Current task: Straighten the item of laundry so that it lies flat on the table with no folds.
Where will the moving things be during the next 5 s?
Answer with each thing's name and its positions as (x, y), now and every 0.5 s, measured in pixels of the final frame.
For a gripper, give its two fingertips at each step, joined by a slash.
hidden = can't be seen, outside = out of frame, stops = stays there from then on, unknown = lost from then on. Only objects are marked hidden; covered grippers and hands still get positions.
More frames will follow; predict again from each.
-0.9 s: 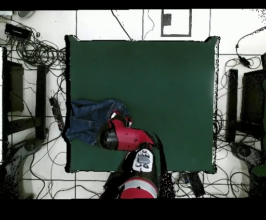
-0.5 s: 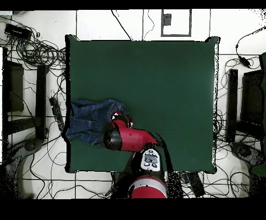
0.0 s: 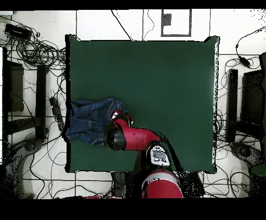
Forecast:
blue denim jeans: (96, 122) (96, 121) (96, 121) (95, 121) (95, 120) (94, 120) (94, 121) (105, 121) (111, 122) (111, 122) (106, 120)
gripper: (121, 110)/(128, 114) (120, 110)/(126, 113) (118, 109)/(125, 113) (114, 107)/(121, 111) (112, 106)/(119, 110) (114, 108)/(114, 108) (114, 111)/(114, 111) (141, 119)/(141, 119) (152, 120)/(152, 120) (152, 122)/(152, 122) (139, 123)/(139, 123)

